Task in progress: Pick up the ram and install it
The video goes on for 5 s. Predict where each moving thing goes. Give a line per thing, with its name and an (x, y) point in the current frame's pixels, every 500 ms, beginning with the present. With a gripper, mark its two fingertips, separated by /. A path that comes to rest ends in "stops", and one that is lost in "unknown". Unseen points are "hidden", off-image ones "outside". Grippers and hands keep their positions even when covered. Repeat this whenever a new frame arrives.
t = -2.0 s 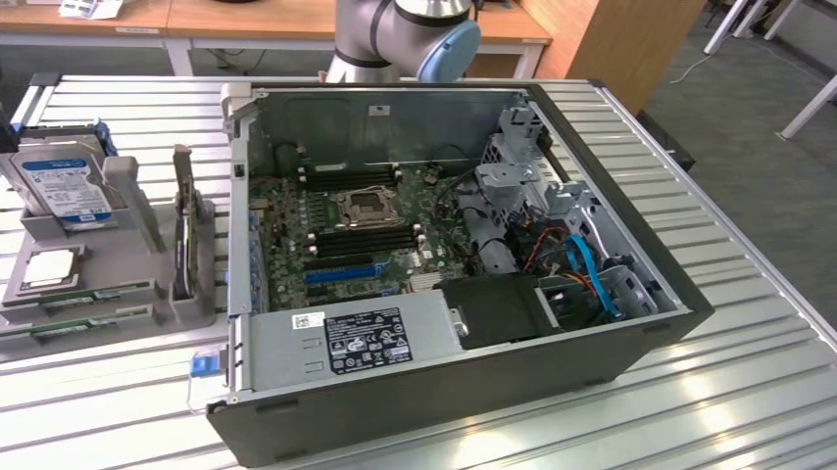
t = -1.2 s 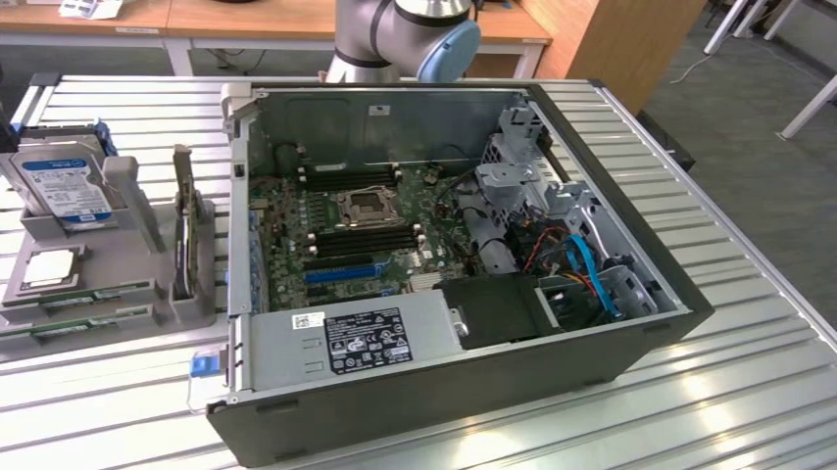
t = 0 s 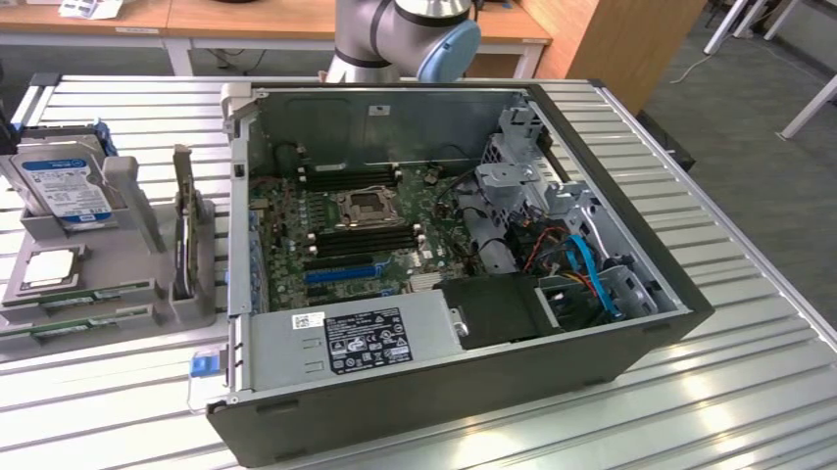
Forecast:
gripper: (13, 148)/(11, 153) (15, 143)/(9, 158) (17, 145)/(10, 160) (27, 161)/(21, 176) (37, 177)/(33, 192) (42, 185)/(38, 200) (47, 192)/(42, 207) (51, 199)/(47, 213) (56, 205)/(52, 220) (60, 212)/(56, 226) (64, 218)/(60, 233)

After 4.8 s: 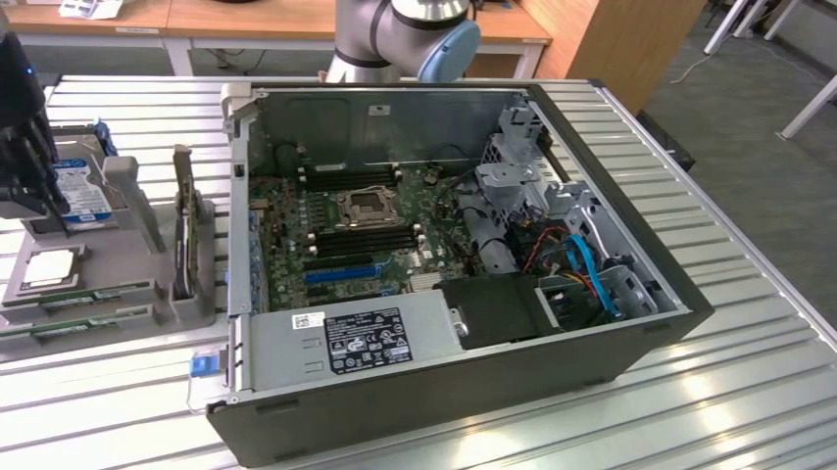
gripper: (62, 215)/(58, 230) (66, 221)/(62, 236) (68, 225)/(65, 240) (68, 226)/(65, 241) (67, 231)/(63, 246) (64, 237)/(61, 252) (62, 242)/(58, 258) (60, 248)/(56, 264) (57, 254)/(54, 270) stops

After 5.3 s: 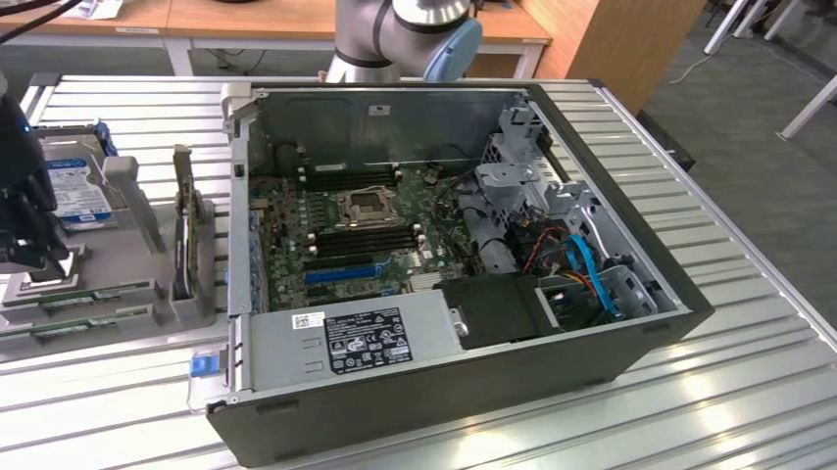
gripper: (60, 261)/(56, 278) (64, 267)/(60, 283) (68, 272)/(64, 289) (72, 278)/(68, 294) (74, 282)/(71, 298) (74, 282)/(71, 298) (72, 288)/(69, 305) (71, 292)/(68, 309) (72, 293)/(68, 310) (74, 297)/(71, 313) (78, 302)/(75, 318)

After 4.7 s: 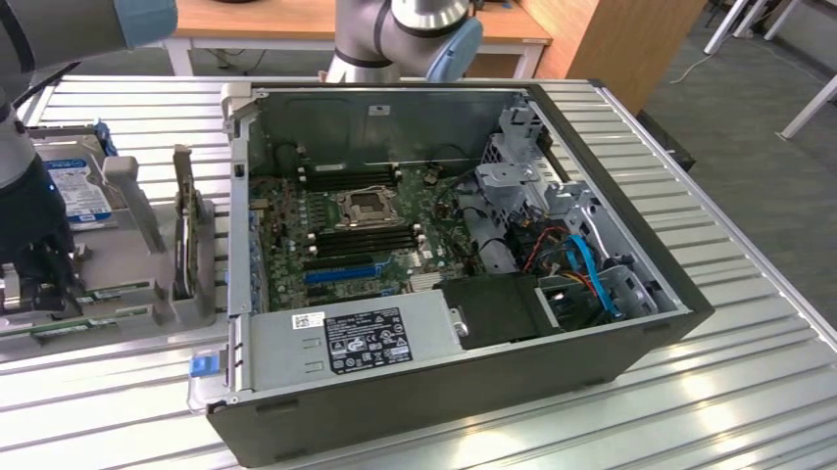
gripper: (76, 299)/(72, 315) (79, 303)/(76, 320) (82, 308)/(79, 324) (84, 310)/(81, 326) (85, 312)/(82, 328) (86, 314)/(84, 330) (87, 314)/(84, 330) (90, 314)/(88, 330) (94, 313)/(92, 330) (98, 313)/(96, 329) (101, 313)/(99, 329)

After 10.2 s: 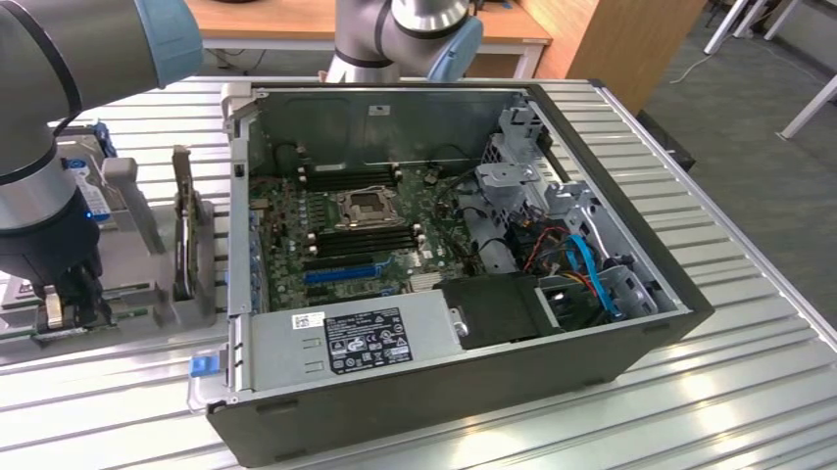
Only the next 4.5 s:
gripper: (100, 321)/(100, 322) (100, 321)/(100, 322) (100, 321)/(100, 322) (100, 320)/(100, 322) (100, 320)/(100, 322) (99, 319)/(99, 321) (98, 317)/(97, 318) (96, 314)/(95, 315) (93, 311)/(93, 312) (90, 307)/(90, 308)

